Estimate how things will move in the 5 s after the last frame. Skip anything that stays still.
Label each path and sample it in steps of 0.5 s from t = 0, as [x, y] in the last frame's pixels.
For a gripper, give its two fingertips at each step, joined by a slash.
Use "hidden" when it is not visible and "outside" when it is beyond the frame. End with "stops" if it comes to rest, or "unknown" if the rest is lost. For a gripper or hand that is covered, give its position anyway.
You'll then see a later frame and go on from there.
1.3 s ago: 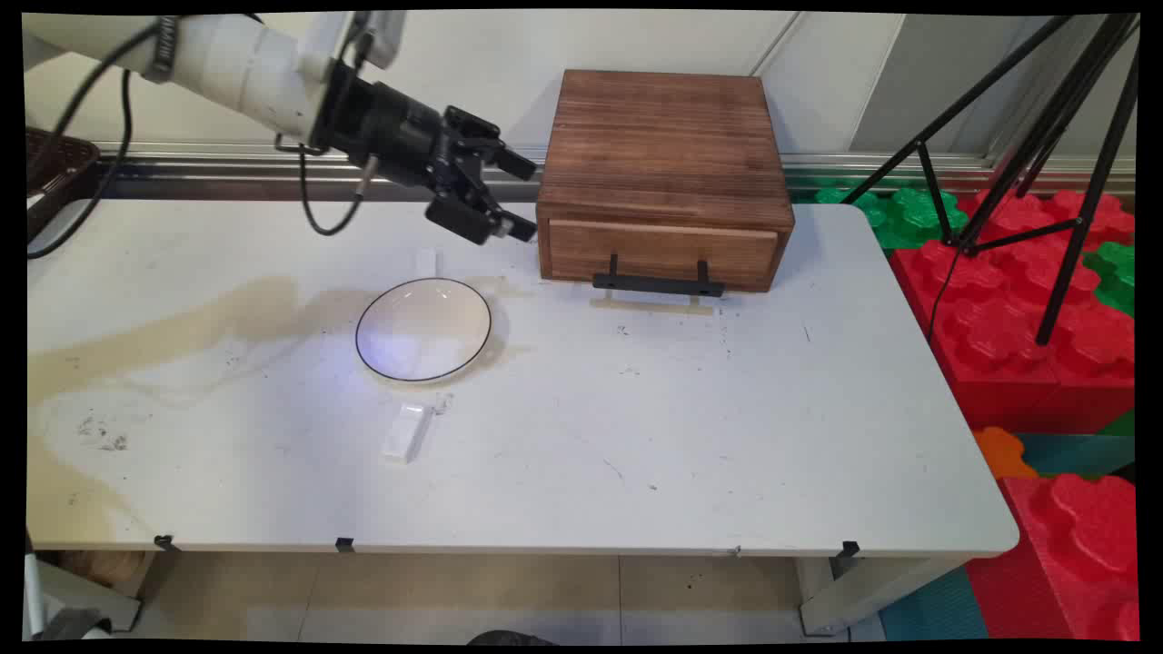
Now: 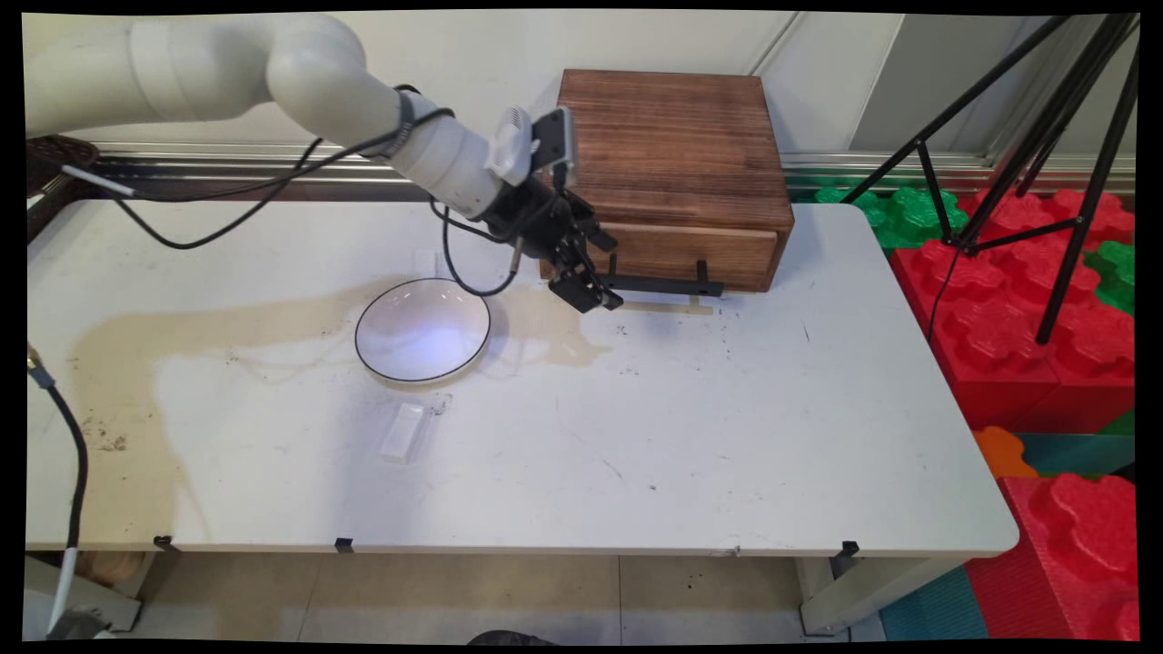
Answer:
wooden drawer with black handle: [661, 200] [661, 200] [661, 200] [661, 200] [661, 203] [662, 213] [663, 228] [664, 250] [666, 271] [667, 291] [668, 310]
black two-finger gripper: [614, 245]/[620, 303] [626, 255]/[630, 313] [638, 264]/[641, 322] [649, 273]/[651, 331] [656, 280]/[656, 339] [658, 293]/[658, 354] [655, 314]/[655, 378] [651, 342]/[647, 411] [649, 371]/[641, 443] [649, 398]/[639, 474] [652, 423]/[638, 502]

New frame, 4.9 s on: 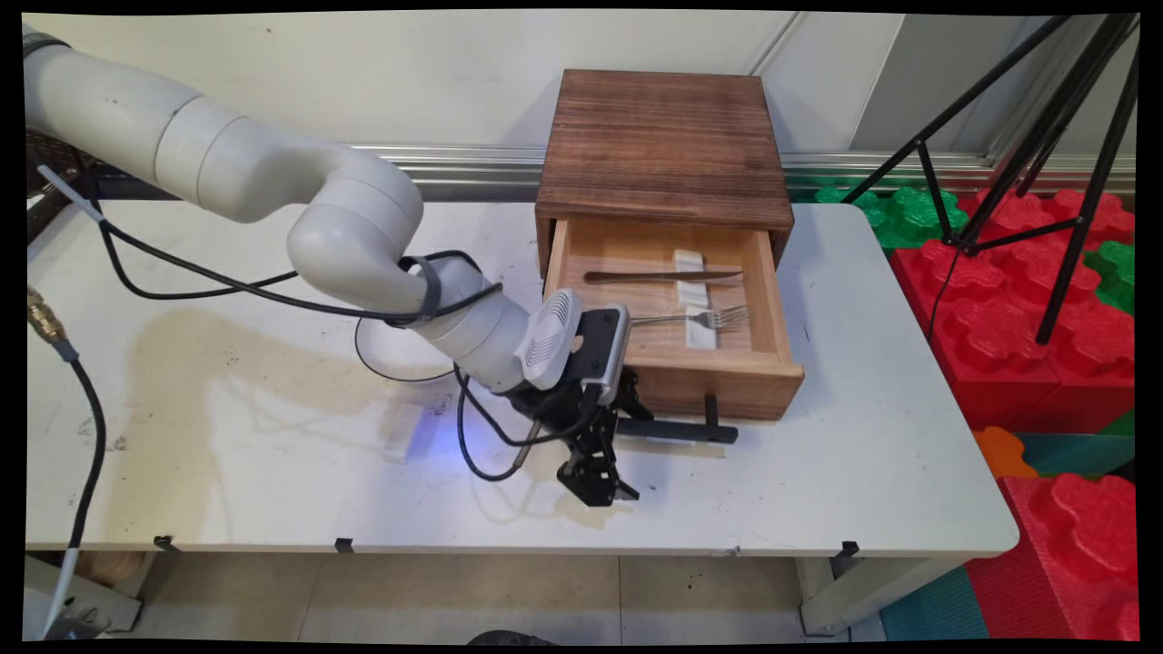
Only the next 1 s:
black two-finger gripper: [651, 418]/[638, 496] [652, 433]/[638, 513] [651, 445]/[638, 527]

